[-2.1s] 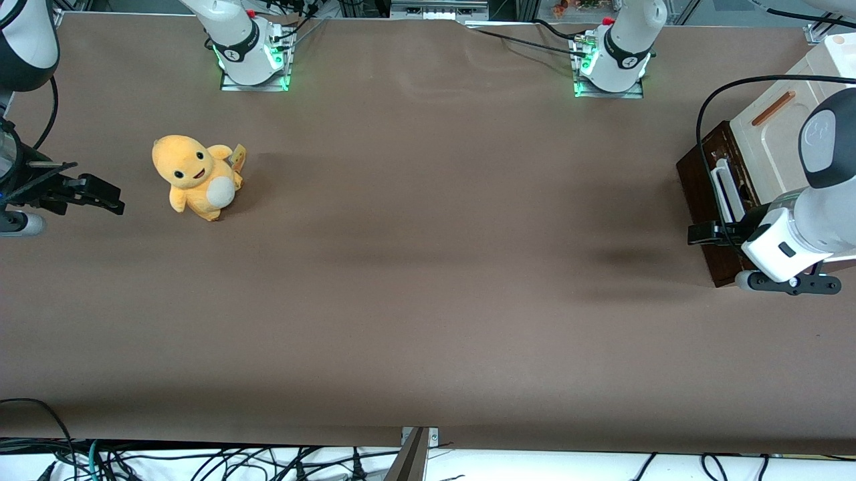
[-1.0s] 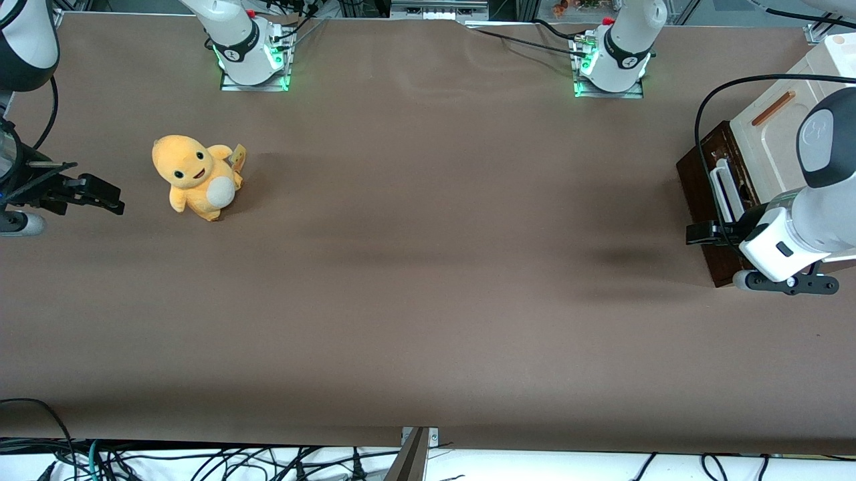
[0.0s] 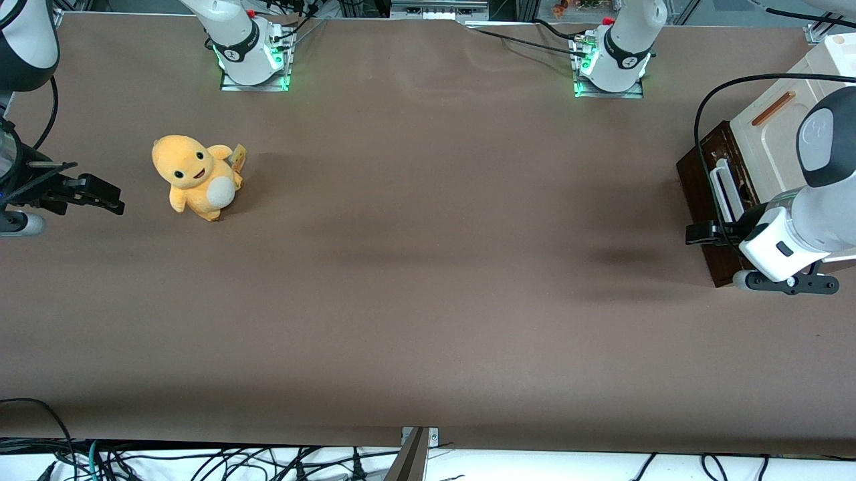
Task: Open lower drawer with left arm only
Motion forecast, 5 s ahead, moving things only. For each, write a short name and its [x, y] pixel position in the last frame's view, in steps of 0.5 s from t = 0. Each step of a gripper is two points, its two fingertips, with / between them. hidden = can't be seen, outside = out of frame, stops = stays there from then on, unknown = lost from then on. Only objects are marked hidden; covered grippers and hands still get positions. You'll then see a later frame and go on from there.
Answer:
gripper: [689, 239]/[738, 242] [684, 239]/[734, 239] [676, 229]/[730, 225] [652, 228]/[701, 219] [645, 233]/[686, 221] [652, 231]/[686, 219] [665, 223]/[694, 212] [690, 219]/[717, 208] [706, 219]/[734, 208] [717, 219]/[743, 208] [724, 218]/[742, 211]

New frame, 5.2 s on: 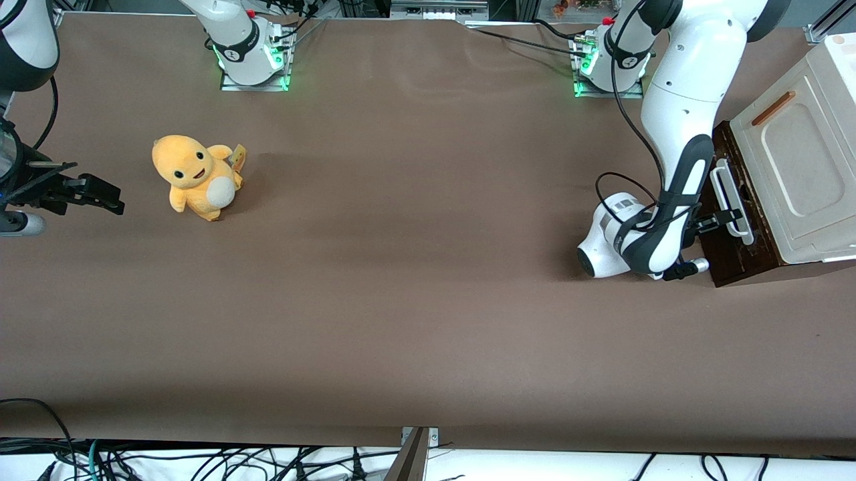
dark wooden lower drawer with white handle: [772, 196] [770, 196] [768, 196] [754, 198] [744, 199] [738, 199] [736, 199] [734, 199] stops
gripper: [727, 217]/[741, 211] [731, 216]/[736, 214] [729, 217]/[734, 215] [712, 218]/[718, 216] [701, 217]/[706, 215] [695, 217]/[700, 215] [691, 218]/[696, 215] [690, 218]/[695, 215] [687, 218]/[692, 215] [674, 217]/[692, 208] [656, 219]/[683, 205]

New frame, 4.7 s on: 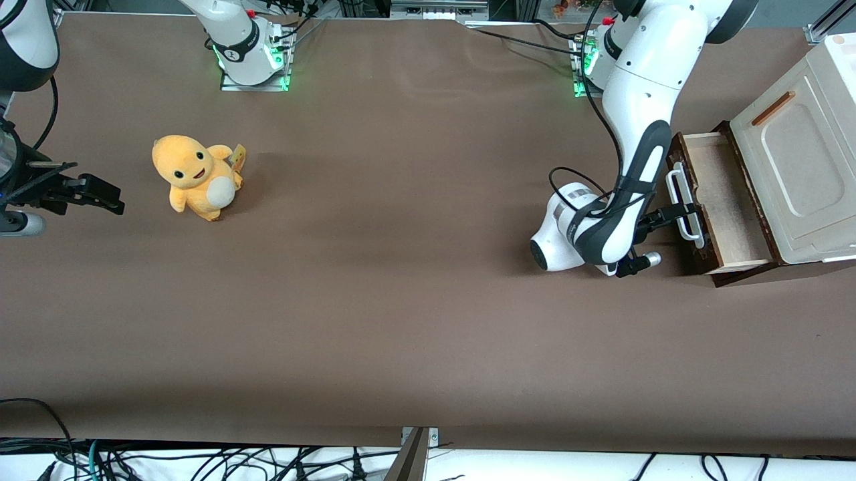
gripper: [669, 219]/[693, 207] [645, 224]/[673, 209] [608, 232]/[642, 214] [605, 243]/[648, 227] [608, 254]/[654, 239] [645, 264]/[692, 250] [665, 274]/[714, 265] [671, 278]/[720, 272] [670, 266]/[719, 260] [667, 262]/[714, 255] [665, 263]/[711, 256]

